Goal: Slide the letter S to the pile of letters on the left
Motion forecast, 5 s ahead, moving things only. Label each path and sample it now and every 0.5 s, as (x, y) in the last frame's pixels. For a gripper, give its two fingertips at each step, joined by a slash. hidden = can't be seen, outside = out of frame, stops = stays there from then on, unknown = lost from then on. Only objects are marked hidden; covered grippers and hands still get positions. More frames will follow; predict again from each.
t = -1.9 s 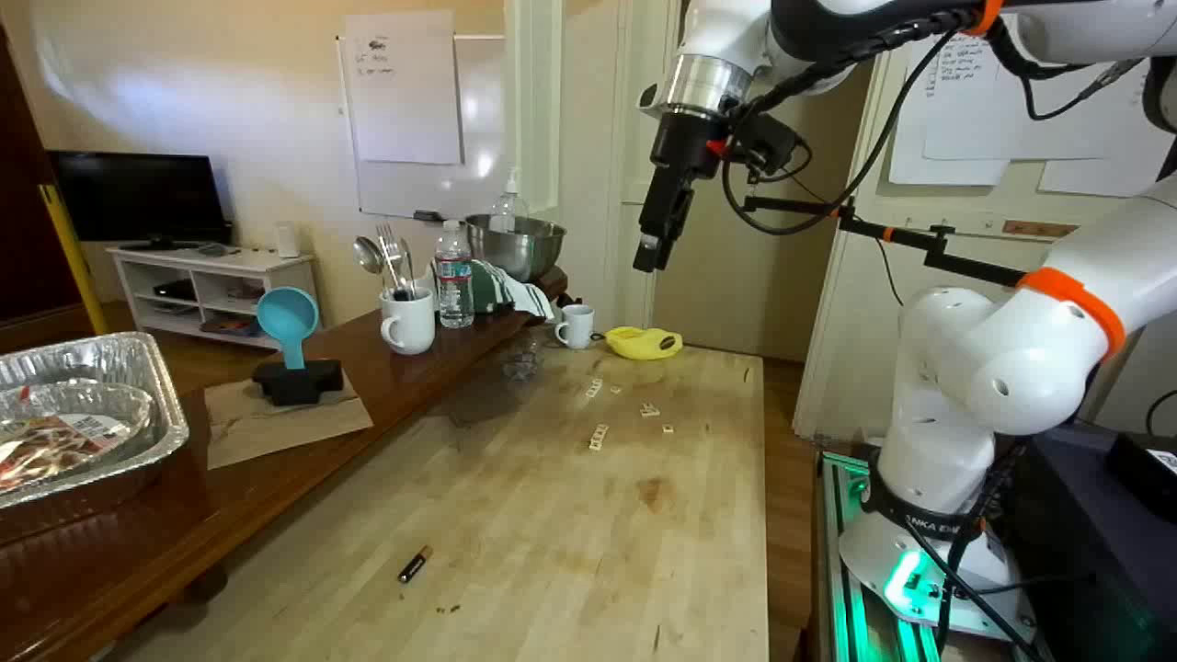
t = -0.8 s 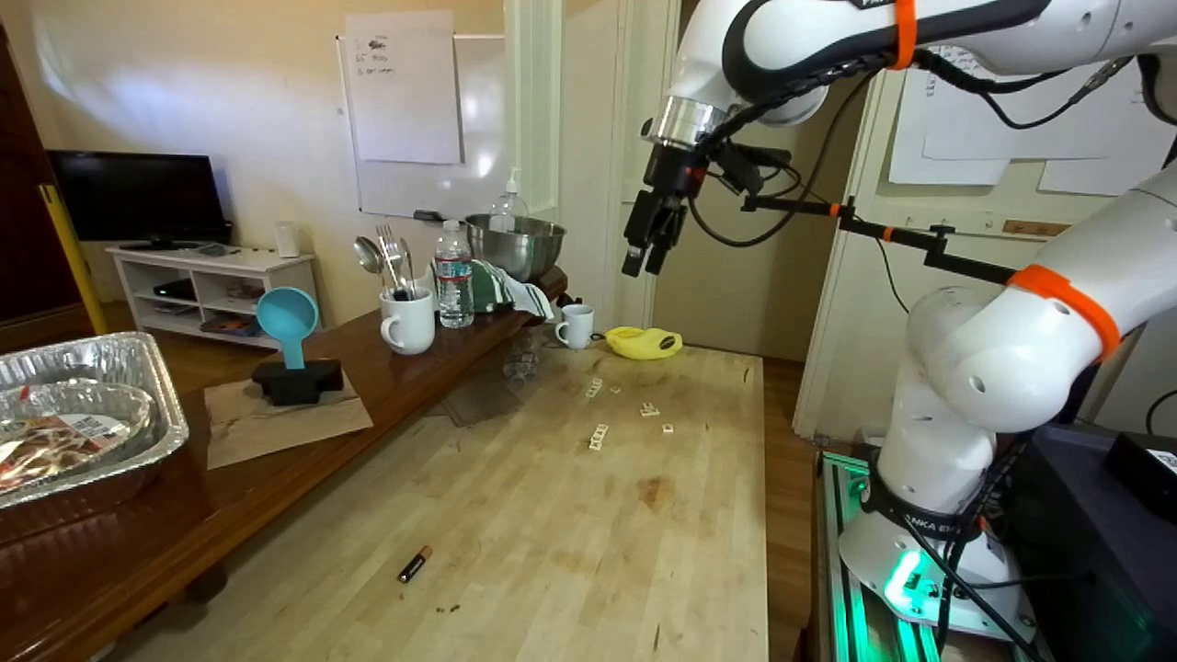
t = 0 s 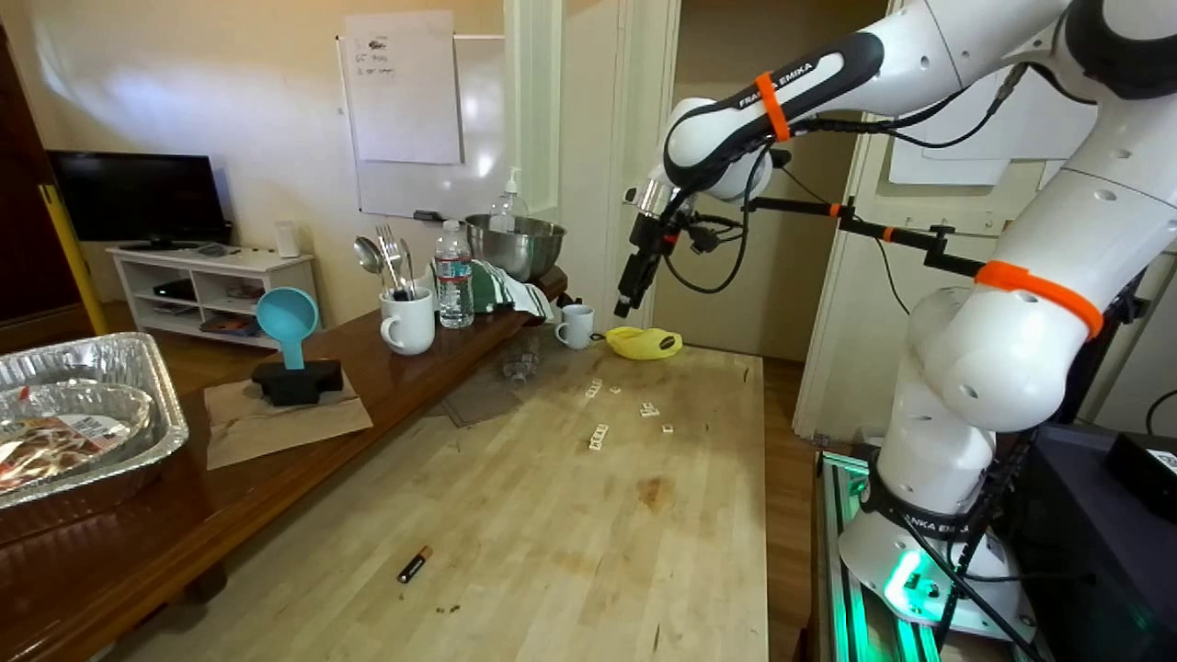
gripper: (632, 308)/(621, 317) (633, 315)/(622, 324) (629, 322)/(618, 334) (618, 335)/(608, 350) (607, 353)/(603, 360) (602, 366)/(602, 366) (601, 373)/(601, 374) (598, 379)/(597, 379) (593, 378)/(593, 378) (587, 380)/(587, 381) (577, 385)/(577, 385)

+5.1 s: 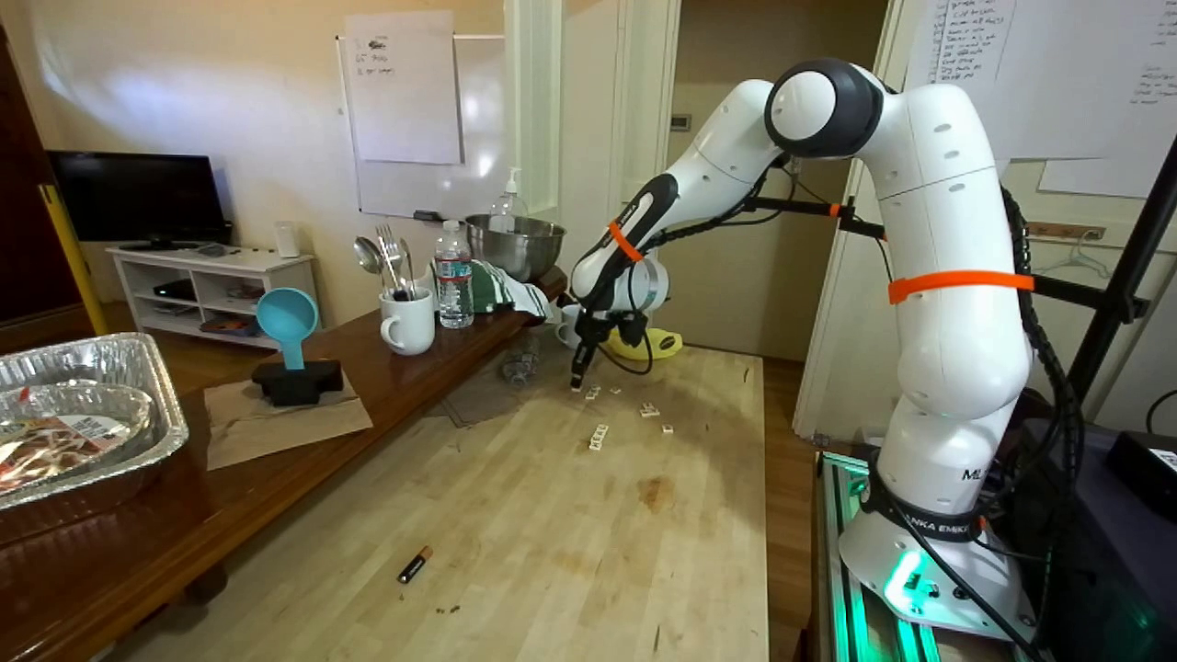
small white letter S tile: (576, 390) (576, 396) (581, 406) (593, 416) (600, 421) stops
gripper: (576, 386)/(576, 386) (576, 391)/(576, 391) (581, 402)/(581, 403) (592, 412)/(592, 413) (599, 418)/(599, 418) (602, 420)/(602, 420) (604, 421)/(604, 421) (602, 416)/(602, 416) (596, 403)/(596, 404) (594, 388)/(588, 402) (604, 378)/(596, 399)

